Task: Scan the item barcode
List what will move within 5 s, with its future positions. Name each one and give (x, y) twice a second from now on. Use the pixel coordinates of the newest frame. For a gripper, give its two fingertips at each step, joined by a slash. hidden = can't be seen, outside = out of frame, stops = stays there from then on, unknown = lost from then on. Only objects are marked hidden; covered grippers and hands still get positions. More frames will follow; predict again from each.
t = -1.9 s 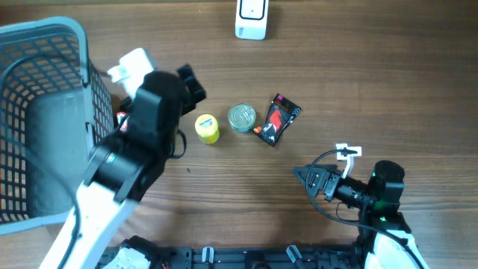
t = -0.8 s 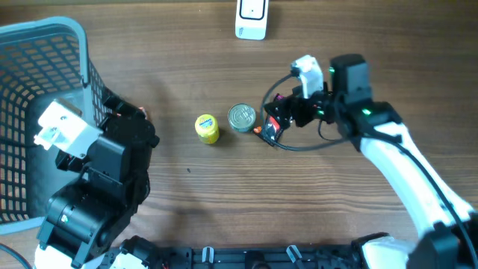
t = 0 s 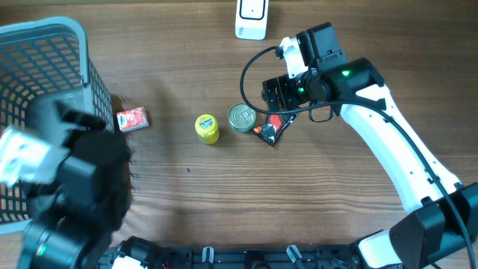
robot's left gripper: (27, 154)/(53, 105) (51, 114)/(102, 87) (62, 96)/(120, 82) (54, 98)/(113, 82) (50, 100)/(110, 84) stops
robot's right gripper: (264, 95)/(298, 85) (241, 110)/(268, 92) (226, 129)/(247, 103) (212, 152)/(226, 121) (200, 141)/(214, 109) (198, 139)/(211, 108) (196, 139)/(211, 110) (199, 140)/(212, 114) (200, 137)/(211, 117) (202, 132)/(212, 115) (203, 130)/(217, 117)

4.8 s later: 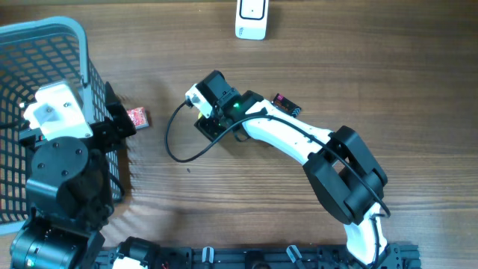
small yellow bottle: (207, 127) (212, 130) (223, 133) (237, 131) (236, 134) (232, 137) (228, 132) (225, 128) (222, 115) (220, 91) (233, 56)
robot's right gripper: (202, 129)/(214, 115) (205, 130)/(221, 120) (215, 133)/(233, 129) (230, 125)/(248, 125) (225, 128)/(242, 131) (222, 130)/(237, 136) (219, 125)/(231, 135) (218, 125)/(230, 135) (208, 103)/(218, 108) (212, 85)/(225, 83) (228, 55)/(245, 47)

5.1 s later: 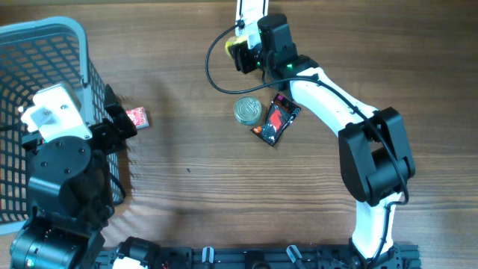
small yellow bottle: (237, 48) (240, 19) (250, 9) (250, 7) (249, 5) (259, 7) (265, 8) hidden hidden hidden (477, 85)
robot's left gripper: (50, 107)/(107, 87) (51, 109)/(108, 89) (48, 116)/(104, 95) (48, 116)/(104, 95) (48, 117)/(105, 97) (48, 117)/(105, 97) (49, 118)/(105, 98) (49, 118)/(105, 98) (49, 118)/(105, 98) (50, 117)/(106, 97) (61, 114)/(116, 97)
robot's right gripper: (230, 47)/(248, 39) (234, 24)/(252, 16) (244, 9)/(264, 3) (244, 10)/(264, 5) (244, 3)/outside (254, 5)/(273, 1) (258, 5)/(277, 0) outside (308, 17)/(331, 16) (393, 36)/(415, 45) (475, 60)/outside

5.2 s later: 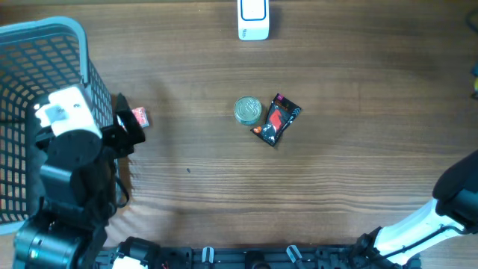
small yellow bottle: (477, 85) (467, 110) (471, 117) (472, 118) hidden hidden hidden (472, 118) stops
robot's left gripper: (67, 112)/(121, 95) (86, 102)/(139, 89) (91, 101)/(143, 89) (92, 101)/(144, 89) (92, 101)/(144, 89) (92, 101)/(144, 89) (92, 102)/(144, 90) (79, 109)/(132, 94) (79, 111)/(132, 95) (80, 114)/(132, 96) (81, 117)/(132, 99)
robot's right gripper: outside (470, 99)/outside (476, 104)/outside (469, 103)/outside (450, 111)/(475, 139) (447, 94)/(474, 123) (312, 66)/(346, 72) (258, 85)/(290, 82) (224, 97)/(252, 117) (233, 91)/(251, 122) (232, 99)/(249, 128)

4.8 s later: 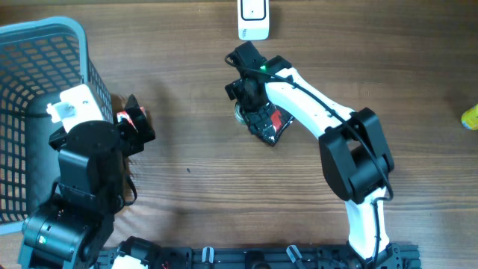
robot's right gripper: (233, 100)/(250, 129) (231, 95)/(247, 124) (235, 100)/(250, 128) (242, 95)/(261, 120) (239, 99)/(260, 122) (234, 104)/(252, 130) (235, 100)/(251, 125) (238, 100)/(252, 122) (239, 100)/(258, 118) (237, 105)/(259, 119) (230, 115)/(252, 127)

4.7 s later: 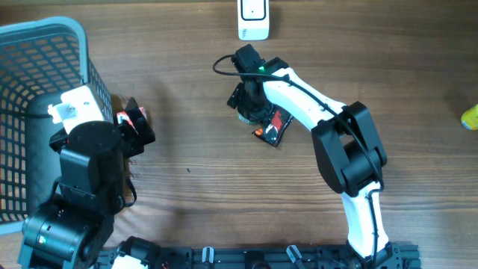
tin can with green label: (249, 111) (243, 123) (237, 135) (236, 140) (233, 133) (228, 111) (229, 89) (228, 92) (227, 96) stops
robot's right gripper: (236, 109)/(258, 122) (227, 118)/(250, 130) (222, 134)/(244, 147) (222, 140)/(245, 153) (217, 133)/(239, 144) (216, 110)/(238, 115) (222, 83)/(246, 81) (222, 94)/(250, 81) (221, 97)/(243, 74) (219, 101)/(234, 74) (214, 100)/(228, 72)

